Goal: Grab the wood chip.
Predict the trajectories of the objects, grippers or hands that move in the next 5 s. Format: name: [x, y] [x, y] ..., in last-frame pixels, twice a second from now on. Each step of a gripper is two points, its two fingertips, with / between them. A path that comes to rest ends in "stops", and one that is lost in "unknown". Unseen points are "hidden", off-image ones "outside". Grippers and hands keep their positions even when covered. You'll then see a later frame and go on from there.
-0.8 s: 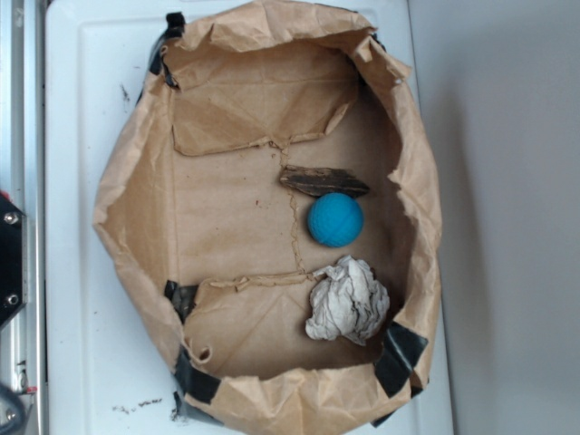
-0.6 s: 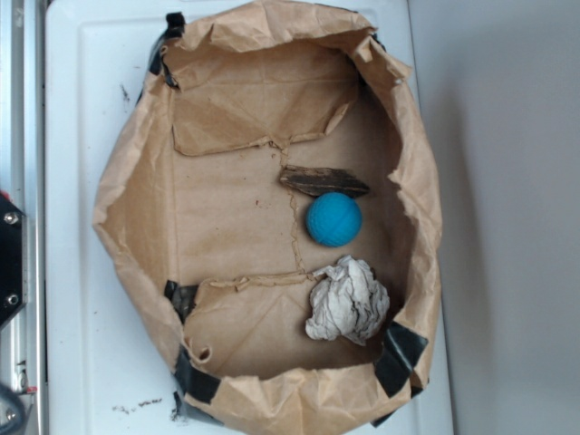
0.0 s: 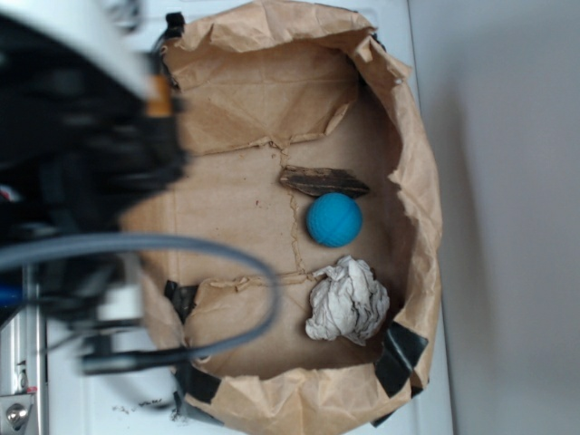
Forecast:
dark brown wood chip: [323, 181] hidden hidden hidden hidden hidden hidden hidden hidden hidden [296, 169]
blue rubber ball: [334, 219] [334, 219] [334, 219] [334, 219] [334, 219] [334, 219] [336, 220] [334, 226] [332, 229] [338, 216] [347, 198]
robot's right gripper: [135, 171]/[135, 309] [279, 168]/[269, 292] [282, 165]/[266, 280] [288, 172]/[257, 259] [319, 163]/[291, 242] [338, 154]/[307, 228] [339, 155]/[307, 229] [337, 182]/[306, 250] [332, 192]/[312, 242] [309, 188]/[297, 224] [280, 154]/[272, 179]

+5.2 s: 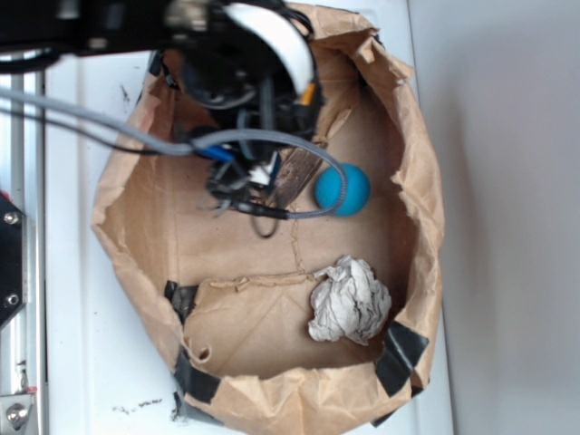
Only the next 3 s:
dark brown wood chip: [295, 172] hidden hidden hidden hidden hidden [260, 132]
blue rubber ball: [342, 189] [338, 189] [344, 198] [357, 203] [369, 208] [348, 213] [319, 184]
crumpled white paper: [349, 301] [349, 301] [357, 305] [356, 311] [354, 317] stops
robot's right gripper: [281, 153]/[271, 186] [268, 169]/[286, 242] [286, 187]/[318, 256] [311, 188]/[335, 255] [315, 203]/[326, 248] [289, 191]/[296, 235] [253, 145]/[250, 192]

